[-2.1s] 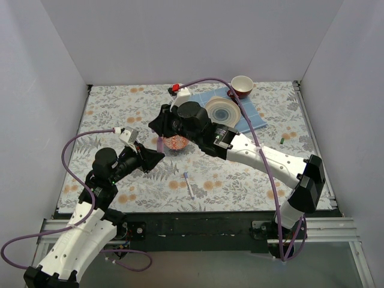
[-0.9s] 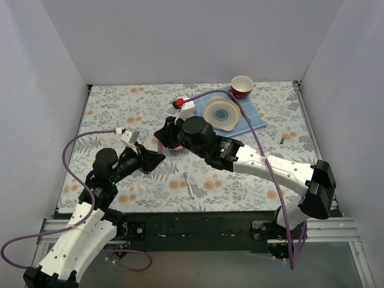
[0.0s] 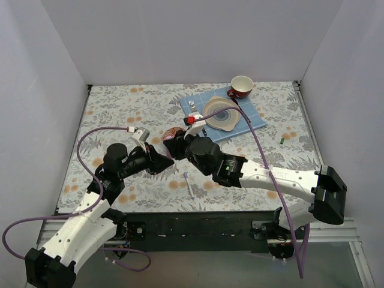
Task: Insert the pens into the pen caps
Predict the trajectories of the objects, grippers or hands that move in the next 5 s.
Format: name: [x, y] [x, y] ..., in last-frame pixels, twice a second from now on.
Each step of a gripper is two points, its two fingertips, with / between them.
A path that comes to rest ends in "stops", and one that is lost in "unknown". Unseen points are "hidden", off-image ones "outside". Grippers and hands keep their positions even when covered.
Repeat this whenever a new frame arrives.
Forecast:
pink highlighter pen: [169, 155] [168, 154] [169, 153] [162, 158] [167, 177] [174, 187] [176, 192] [171, 193] stops
translucent pink cap: hidden hidden hidden [160, 148] [164, 168] [171, 178] [172, 180] [166, 182] stops
robot's left gripper: [170, 158]/[172, 159] [170, 157]/[173, 157] [171, 156]/[173, 157] [164, 167]/[166, 166] [169, 187]/[172, 186] [176, 197]/[179, 195] [173, 190]/[180, 185] [137, 151]/[146, 143] [132, 143]/[139, 139] [135, 144]/[138, 143] [136, 153]/[138, 152]
robot's right gripper: [165, 143]/[169, 141] [167, 142]/[171, 141] [167, 140]/[174, 139] [195, 149]/[212, 144] [198, 154]/[215, 149] [197, 155]/[214, 150] [201, 154]/[218, 149] [207, 158]/[223, 152] [208, 160]/[224, 154] [208, 161]/[223, 154] [204, 161]/[219, 155]

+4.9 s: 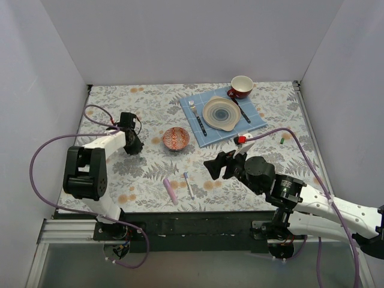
white pen with green tip: [140, 149] [148, 148] [161, 151] [169, 154] [170, 154] [169, 152] [168, 148] [166, 148] [168, 152] stops
robot's left gripper: [137, 152]/[139, 151] [147, 150]/[149, 149] [166, 153]/[168, 152] [171, 154]/[173, 154] [172, 154]/[176, 154] [177, 157]/[178, 157] [175, 151]/[176, 152] [171, 150]/[173, 151] [174, 155]/[175, 156] stops
robot's right gripper: [204, 161]/[220, 155] [197, 153]/[212, 150] [169, 138]/[179, 139] [166, 141]/[172, 142] [168, 143]/[168, 143] [167, 142]/[167, 142] [181, 138]/[191, 136] [267, 126]/[278, 129] [281, 135]/[289, 138] [281, 140]/[287, 142] [276, 143]/[276, 143]

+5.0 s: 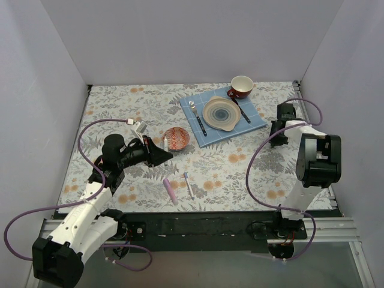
white pen with green tip: [166, 151] [166, 151] [167, 153] [166, 152] [166, 153] [166, 153] [168, 155] [185, 167] [196, 180] [205, 182] [210, 179]
small green pen cap: hidden hidden hidden [244, 152] hidden hidden hidden [231, 162] [224, 165] [218, 158] [213, 160]
robot's left gripper: [171, 154]/[173, 155] [171, 154]/[172, 155] [172, 157]/[174, 157] [172, 156]/[173, 157] [171, 156]/[173, 157] [171, 156]/[173, 157] [170, 156]/[172, 157] [190, 171]/[192, 171] [203, 183]/[204, 184] [210, 186]/[212, 186] [214, 184]/[215, 185]
robot's right gripper: [273, 144]/[273, 144] [238, 161]/[238, 161] [238, 147]/[245, 148] [241, 144]/[245, 149] [243, 149]/[247, 156] [243, 152]/[246, 157] [243, 157]/[243, 157] [232, 161]/[232, 161] [225, 161]/[225, 161] [219, 154]/[219, 154] [214, 156]/[214, 156]

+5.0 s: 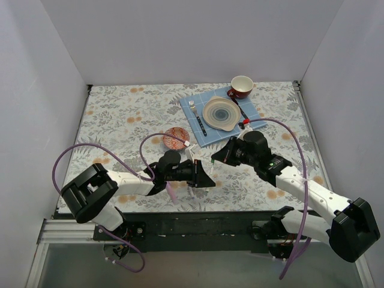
white pen with green tip: [210, 179] [210, 179] [210, 180] [209, 182] [209, 168] [207, 165] [206, 166] [206, 168] [205, 171] [206, 167] [206, 161]
small green pen cap: [212, 160] [212, 162] [213, 165] [211, 168] [213, 152] hidden hidden hidden hidden hidden hidden
robot's left gripper: [214, 184]/[216, 185] [214, 185]/[215, 185] [213, 185]/[215, 185] [211, 187]/[213, 188] [215, 171]/[216, 172] [211, 169]/[212, 172] [211, 170]/[212, 173] [211, 173]/[212, 175] [210, 175]/[211, 177] [212, 172]/[212, 175] [212, 165]/[212, 167]
robot's right gripper: [213, 156]/[213, 156] [214, 157]/[214, 157] [214, 160]/[214, 160] [212, 166]/[212, 166] [203, 159]/[207, 155] [200, 143]/[206, 136] [200, 146]/[203, 141] [201, 150]/[202, 150] [202, 154]/[202, 153] [202, 151]/[202, 150] [200, 142]/[201, 142]

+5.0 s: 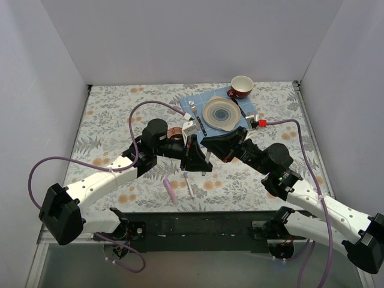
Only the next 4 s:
white pen with green tip: [206, 161] [203, 160] [198, 155] [188, 142] [163, 162] [159, 179] stops
small green pen cap: hidden [207, 150] [205, 145] [194, 130] [163, 146] hidden hidden hidden hidden
robot's left gripper: [212, 165]/[212, 167] [208, 165]/[208, 167] [204, 161]/[203, 163] [194, 141]/[195, 143] [160, 169]/[163, 168] [155, 184]/[158, 182] [151, 182]/[159, 176] [157, 145]/[173, 150] [162, 149]/[177, 160]
robot's right gripper: [200, 142]/[201, 142] [200, 144]/[200, 143] [200, 141]/[200, 141] [208, 154]/[217, 150] [221, 156]/[234, 155] [220, 161]/[234, 160] [215, 162]/[231, 161] [212, 159]/[230, 157] [213, 156]/[231, 152]

